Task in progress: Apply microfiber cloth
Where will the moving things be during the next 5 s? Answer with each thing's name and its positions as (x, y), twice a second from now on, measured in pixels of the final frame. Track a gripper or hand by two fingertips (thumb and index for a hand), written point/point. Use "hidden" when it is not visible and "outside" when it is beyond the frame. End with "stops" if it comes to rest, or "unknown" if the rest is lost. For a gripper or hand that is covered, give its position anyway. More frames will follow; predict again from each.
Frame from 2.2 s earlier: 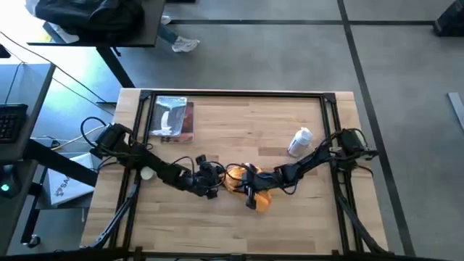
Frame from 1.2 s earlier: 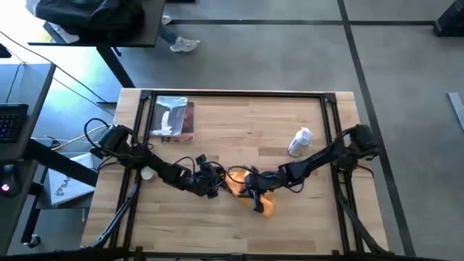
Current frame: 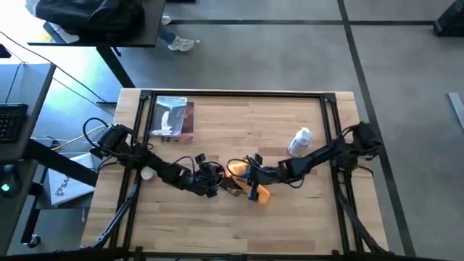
orange microfiber cloth: (248, 182) (246, 188) (246, 189) (247, 188) (247, 187) (241, 191) (237, 194) (237, 197) (237, 196) stops
right gripper: (236, 178)/(236, 175) (235, 193)/(234, 191) (234, 194)/(233, 192) (234, 192)/(233, 189) (233, 191)/(233, 188) (225, 195)/(225, 192) (220, 195)/(219, 192) stops

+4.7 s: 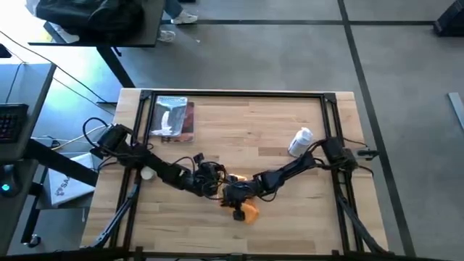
orange microfiber cloth: (239, 197) (238, 191) (241, 194) (238, 167) (231, 141) (220, 163) (223, 149) (216, 163) (218, 144) (219, 162) (218, 159)
left gripper: (220, 188)/(225, 174) (220, 188)/(225, 174) (219, 188)/(225, 173) (213, 176)/(212, 165) (214, 191)/(212, 182) (225, 200)/(226, 190) (225, 200)/(224, 191) stops
right gripper: (221, 202)/(220, 199) (220, 191)/(220, 188) (225, 199)/(223, 196) (231, 163)/(231, 160) (224, 146)/(224, 143) (216, 176)/(214, 173) (213, 159)/(212, 156) (214, 180)/(212, 177) (215, 158)/(215, 155) (216, 180)/(215, 177) (218, 176)/(216, 173)

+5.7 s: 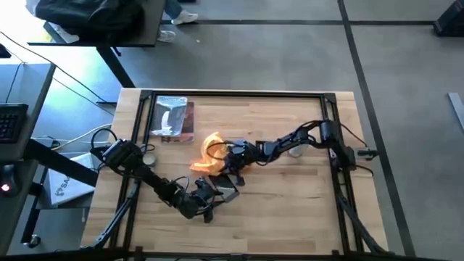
orange microfiber cloth: (217, 155) (221, 159) (225, 163) (229, 167) (229, 158) (229, 149) (235, 144) (263, 159) (301, 177) (308, 179) (298, 172)
black smartphone: (224, 186) (225, 184) (227, 182) (228, 181) (229, 170) (231, 159) (231, 152) stops
left gripper: (224, 202)/(223, 194) (220, 197)/(219, 189) (217, 193)/(216, 183) (213, 188)/(212, 178) (208, 176)/(206, 166) (202, 163)/(200, 153) (196, 154)/(194, 144) (193, 151)/(190, 142) (193, 154)/(190, 144) stops
right gripper: (220, 170)/(218, 167) (222, 172)/(221, 169) (225, 174)/(224, 171) (228, 176)/(227, 173) (226, 166)/(226, 163) (225, 156)/(225, 153) (230, 149)/(231, 146) (256, 158)/(256, 155) (284, 172)/(285, 169) (292, 172)/(293, 169) (291, 167)/(293, 165)

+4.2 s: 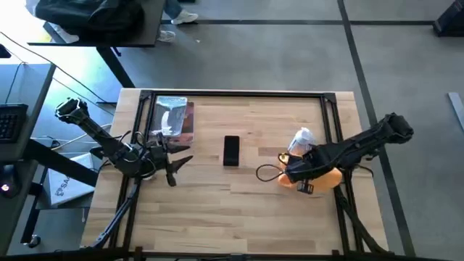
orange microfiber cloth: (309, 174) (308, 182) (291, 166) (285, 153) stops
white spray can: (299, 142) (299, 142) (300, 137) (299, 126) (297, 120) stops
left gripper: (194, 156)/(191, 146) (194, 157)/(192, 149) (194, 152)/(191, 143) (196, 150)/(193, 140) (196, 146)/(193, 137) (197, 137)/(193, 128) (198, 130)/(194, 121) (194, 135)/(191, 125) (191, 139)/(188, 130) (178, 152)/(179, 141) (153, 162)/(151, 147)
right gripper: (289, 172)/(289, 169) (294, 172)/(296, 169) (289, 165)/(291, 162) (285, 147)/(287, 145) (282, 144)/(284, 138) (285, 146)/(287, 135) (288, 144)/(290, 133) (290, 150)/(291, 144) (293, 156)/(293, 154) stops

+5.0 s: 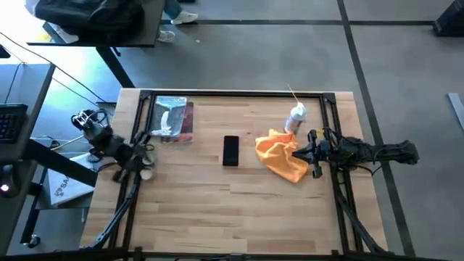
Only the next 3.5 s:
left gripper: (153, 162)/(151, 147) (169, 167)/(165, 164) (183, 154)/(182, 152) (183, 136)/(183, 134) stops
human hand: outside outside outside outside outside (0, 186)/(9, 175) (0, 183)/(11, 172) (0, 178)/(12, 166)

